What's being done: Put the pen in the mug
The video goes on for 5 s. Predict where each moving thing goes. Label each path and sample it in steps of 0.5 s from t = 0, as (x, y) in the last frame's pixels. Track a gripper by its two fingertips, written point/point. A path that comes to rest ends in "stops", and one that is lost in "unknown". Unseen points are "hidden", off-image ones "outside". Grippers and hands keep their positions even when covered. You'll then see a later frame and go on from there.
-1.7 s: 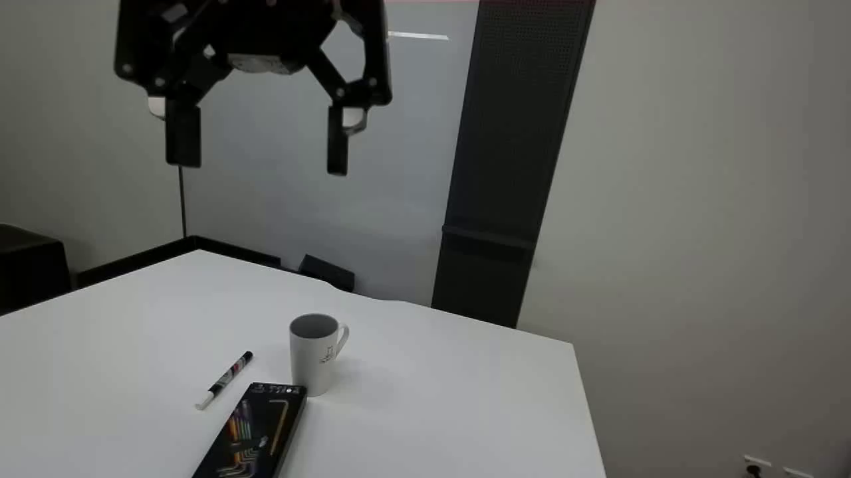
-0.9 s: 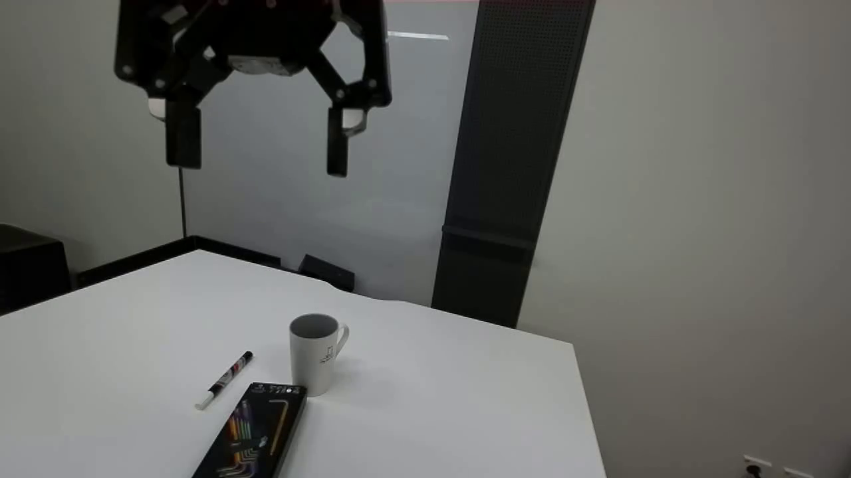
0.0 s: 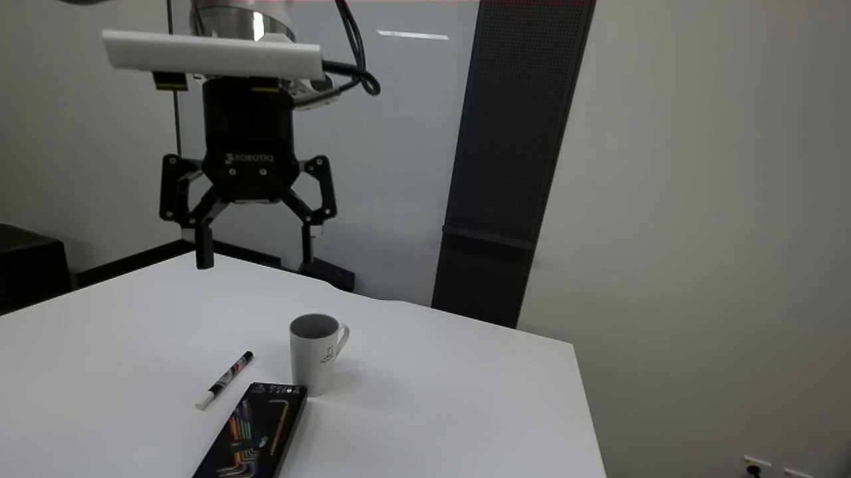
gripper: (305, 265)/(211, 268) (314, 278)/(233, 281) (280, 317)/(210, 318) (222, 350)/(161, 342) (218, 361)/(161, 353) (218, 370)/(162, 362) (220, 368)/(163, 360) (246, 344)/(194, 338) (263, 340)/(216, 333) (263, 354)/(216, 346) (258, 365)/(212, 357)

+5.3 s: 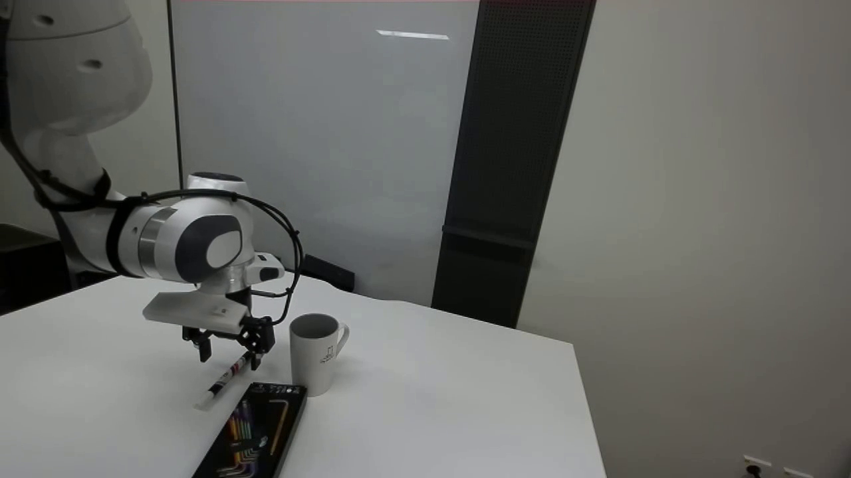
black and white marker pen: (225, 380) (225, 380) (225, 380) (225, 379) (226, 374) (243, 322) (256, 268) (301, 242) (356, 263) (356, 277) (334, 291)
gripper: (255, 367)/(209, 359) (248, 373)/(204, 364) (247, 379)/(204, 369) (240, 378)/(216, 373) (241, 372)/(228, 369) (264, 312)/(252, 309) (268, 267)/(259, 262) (312, 240)/(304, 232) (373, 267)/(364, 260) (367, 277)/(359, 272) (343, 292)/(337, 286)

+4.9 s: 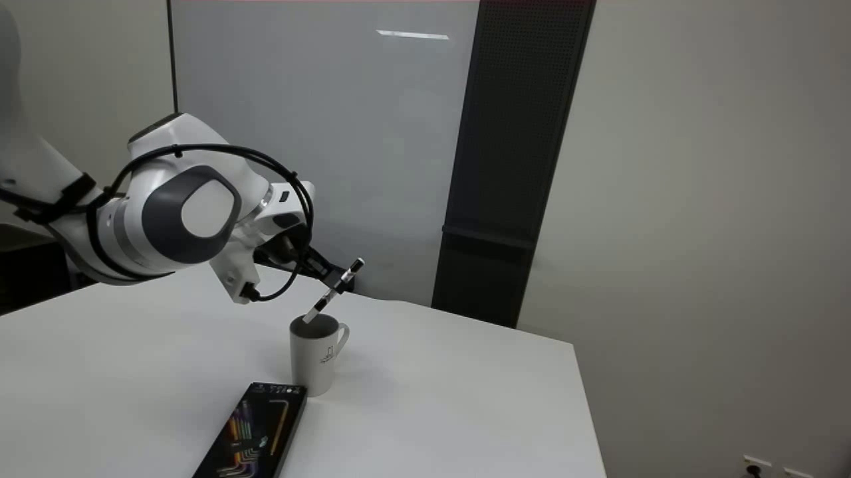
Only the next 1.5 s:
black and white marker pen: (334, 291) (335, 296) (327, 319) (319, 343)
gripper: (344, 291)/(337, 285) (345, 296)/(339, 291) (350, 299)/(334, 286) (345, 293)/(322, 276)

